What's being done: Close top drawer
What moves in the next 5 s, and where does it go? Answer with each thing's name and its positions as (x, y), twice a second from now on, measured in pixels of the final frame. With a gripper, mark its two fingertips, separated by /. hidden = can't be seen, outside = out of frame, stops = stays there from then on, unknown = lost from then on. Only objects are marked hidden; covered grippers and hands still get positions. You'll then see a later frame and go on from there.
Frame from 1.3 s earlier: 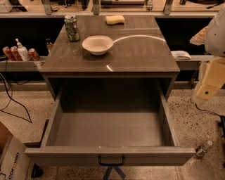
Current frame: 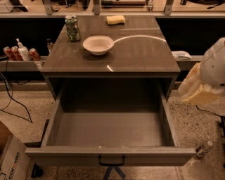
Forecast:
gray drawer with black handle: (111, 120) (111, 120) (111, 120) (111, 120) (111, 120) (111, 120) (111, 119) (111, 113) (111, 104) (111, 102) (111, 97)
robot gripper with yellow fingers: (183, 101)/(179, 91) (178, 114)/(175, 108) (171, 120)/(169, 114) (163, 134)/(161, 128) (160, 149)/(157, 143) (161, 161)/(158, 156) (160, 166)/(158, 161) (159, 157)/(157, 152) (160, 152)/(158, 147) (154, 141)/(152, 136) (153, 137)/(151, 133)

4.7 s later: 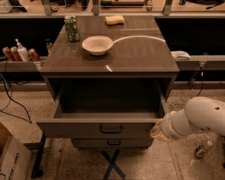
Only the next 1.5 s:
gray drawer with black handle: (111, 101) (111, 95) (111, 90) (111, 86)
robot gripper with yellow fingers: (152, 137)/(150, 133) (150, 130)/(149, 126) (148, 119)/(147, 115) (148, 115)/(147, 111)

